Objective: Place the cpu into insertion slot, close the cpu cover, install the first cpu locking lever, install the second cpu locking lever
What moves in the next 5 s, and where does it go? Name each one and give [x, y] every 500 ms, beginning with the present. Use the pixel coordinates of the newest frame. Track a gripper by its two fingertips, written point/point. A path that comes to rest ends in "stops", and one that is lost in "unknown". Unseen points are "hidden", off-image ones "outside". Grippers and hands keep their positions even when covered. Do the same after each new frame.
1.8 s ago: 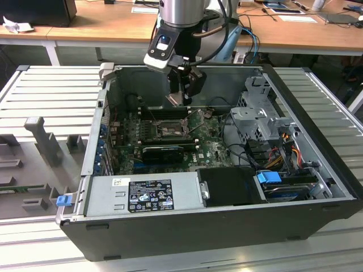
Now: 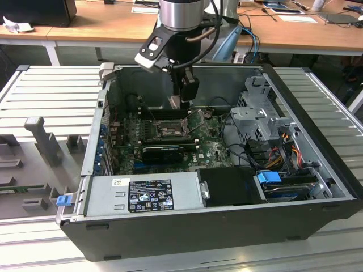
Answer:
silver square CPU: [179, 101] [178, 105] [178, 108] [177, 112] [175, 114] [174, 117] [172, 120] [172, 122] [171, 123] [171, 125] [171, 127]
gripper: [184, 109]/[178, 97] [183, 112]/[180, 100] [182, 115]/[180, 103] [181, 119]/[177, 107] [179, 122]/[176, 110] [175, 126]/[172, 114] [175, 127]/[172, 116] [174, 129]/[172, 117] [173, 130]/[171, 118] [173, 131]/[171, 120] [172, 133]/[170, 122]

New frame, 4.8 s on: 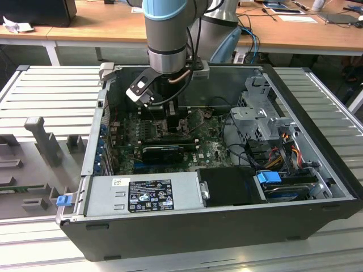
gripper: [172, 133]/[170, 121] [172, 134]/[170, 123] [172, 134]/[170, 123] [172, 134]/[171, 123] [172, 136]/[171, 124] [172, 136]/[171, 124] [172, 134]/[171, 121] [172, 130]/[171, 123] [172, 126]/[171, 125] stops

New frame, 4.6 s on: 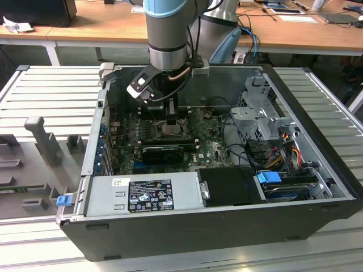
gripper: [172, 125]/[172, 125] [172, 124]/[172, 124] [174, 124]/[174, 124] [175, 124]/[175, 124] [175, 123]/[175, 122] [175, 119]/[175, 119] [176, 114]/[176, 114] [176, 112]/[176, 111] [179, 111]/[179, 110] [180, 108]/[180, 108] [182, 107]/[182, 107]

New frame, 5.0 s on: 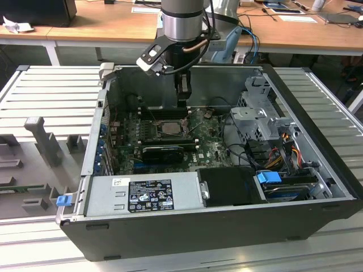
gripper: [182, 107]/[182, 107] [185, 106]/[185, 106] [189, 106]/[189, 106] [192, 106]/[192, 106] [193, 106]/[193, 106] [194, 107]/[194, 107] [198, 109]/[198, 109] [204, 111]/[204, 111] [209, 114]/[209, 114] [208, 116]/[208, 116] [204, 116]/[204, 116]

